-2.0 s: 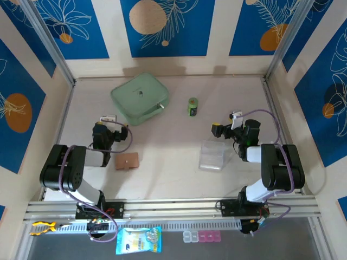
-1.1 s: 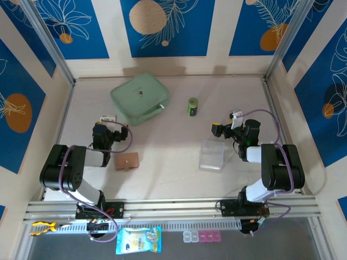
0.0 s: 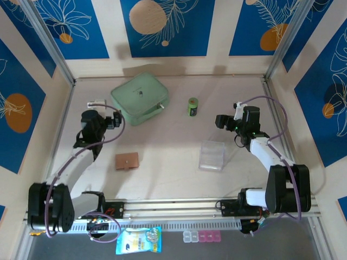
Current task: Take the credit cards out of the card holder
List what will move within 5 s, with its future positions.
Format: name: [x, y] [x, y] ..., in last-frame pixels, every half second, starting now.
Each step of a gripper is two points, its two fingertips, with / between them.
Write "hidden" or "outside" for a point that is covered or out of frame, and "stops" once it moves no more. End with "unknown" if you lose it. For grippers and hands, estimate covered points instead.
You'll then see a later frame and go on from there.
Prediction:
clear plastic box: [212, 155] [212, 155] [212, 155] [212, 155] [212, 155] [213, 155] [210, 153] [192, 143] [178, 134] [177, 133] [176, 131]
robot's left gripper: [95, 111]/[116, 111] [101, 126]/[120, 125] [102, 133]/[121, 132] [101, 132]/[120, 132] [103, 134]/[122, 133] stops
robot's right gripper: [219, 118]/[234, 119] [219, 135]/[230, 138] [223, 144]/[230, 146] [223, 147]/[228, 148] [223, 145]/[226, 146] [224, 144]/[226, 145] [223, 144]/[224, 144] [204, 130]/[204, 130] [189, 124]/[189, 124] [187, 123]/[188, 123] [185, 120]/[187, 120]

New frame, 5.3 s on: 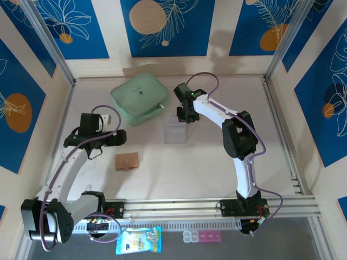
brown leather card holder: [127, 161] [128, 162] [129, 163] [132, 168] [137, 174] [139, 174] [145, 171] [157, 167] [163, 168] stops
robot's left gripper: [104, 138]/[123, 136] [115, 143]/[132, 139] [125, 149]/[140, 144] [128, 160]/[146, 157] [128, 170]/[147, 171] [129, 174]/[147, 175] [136, 170]/[153, 171] [149, 167]/[164, 167] [154, 170]/[170, 170] [156, 170]/[170, 170] [152, 166]/[156, 166]
robot's right gripper: [184, 120]/[188, 120] [182, 117]/[193, 117] [182, 129]/[193, 129] [179, 131]/[191, 131] [179, 133]/[191, 133] [178, 134]/[190, 134] [181, 133]/[193, 132] [187, 134]/[199, 133] [189, 134]/[201, 134] [186, 136]/[199, 137] [178, 152]/[186, 152]

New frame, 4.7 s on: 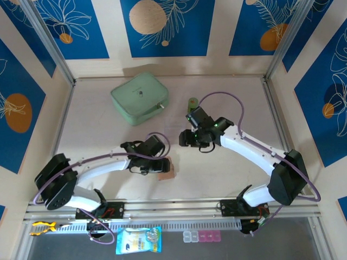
robot's left gripper: [153, 169]/[166, 169] [152, 166]/[153, 166] [153, 167]/[154, 167] [155, 166]/[155, 166] [158, 167]/[158, 167] [159, 168]/[159, 168] [159, 168]/[159, 168] [158, 169]/[158, 169] [157, 169]/[158, 169] [158, 169]/[158, 169] [151, 163]/[154, 161]
robot's right gripper: [183, 142]/[194, 142] [174, 159]/[181, 159] [164, 166]/[170, 165] [164, 166]/[170, 165] [165, 167]/[170, 166] [167, 166]/[169, 166] [169, 164]/[173, 163] [175, 164]/[179, 164] [174, 165]/[177, 165] [175, 166]/[177, 166] [178, 163]/[180, 163]

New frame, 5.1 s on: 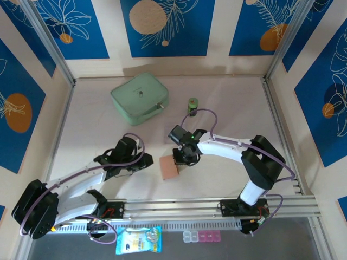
brown leather card holder: [169, 167] [171, 165] [163, 166] [163, 166] [169, 166] [169, 167] [164, 166] stops
robot's left gripper: [150, 162]/[152, 161] [148, 161]/[150, 160] [147, 161]/[150, 160] [149, 165]/[150, 165] [155, 170]/[156, 170] [153, 171]/[153, 170] [147, 170]/[148, 169] [146, 167]/[150, 166] [149, 167]/[152, 165] stops
robot's right gripper: [179, 163]/[181, 162] [180, 160]/[182, 160] [169, 158]/[171, 158] [171, 159]/[173, 159] [190, 164]/[191, 164] [188, 165]/[189, 164] [181, 164]/[183, 164] [181, 165]/[185, 165] [181, 162]/[187, 161] [162, 158]/[171, 157] [169, 164]/[182, 161]

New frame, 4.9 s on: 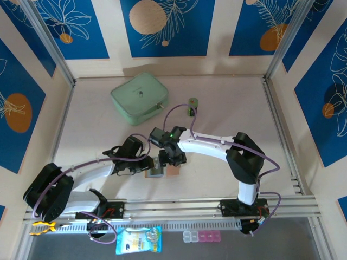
robot's right gripper: [167, 163]/[179, 161] [172, 165]/[186, 162] [173, 167]/[187, 165] [173, 166]/[186, 164] [168, 159]/[177, 158] [162, 163]/[167, 164] [159, 163]/[164, 163] [159, 165]/[164, 165] [161, 165]/[167, 166] [162, 163]/[167, 163] [166, 164]/[172, 164]

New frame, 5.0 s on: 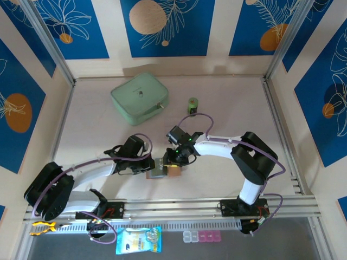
black credit card: [161, 167] [161, 167] [162, 167] [162, 166] [163, 166] [168, 164] [171, 164] [170, 164] [171, 163] [173, 159] [177, 149]
robot's right gripper: [166, 164]/[172, 164] [166, 165]/[170, 165] [165, 166]/[168, 167] [166, 165]/[167, 166] [167, 164]/[168, 164] [174, 162]/[174, 162] [172, 162]/[173, 162] [171, 162]/[173, 162] [172, 162]/[172, 162] [175, 159]/[175, 159] [182, 145]/[182, 145]

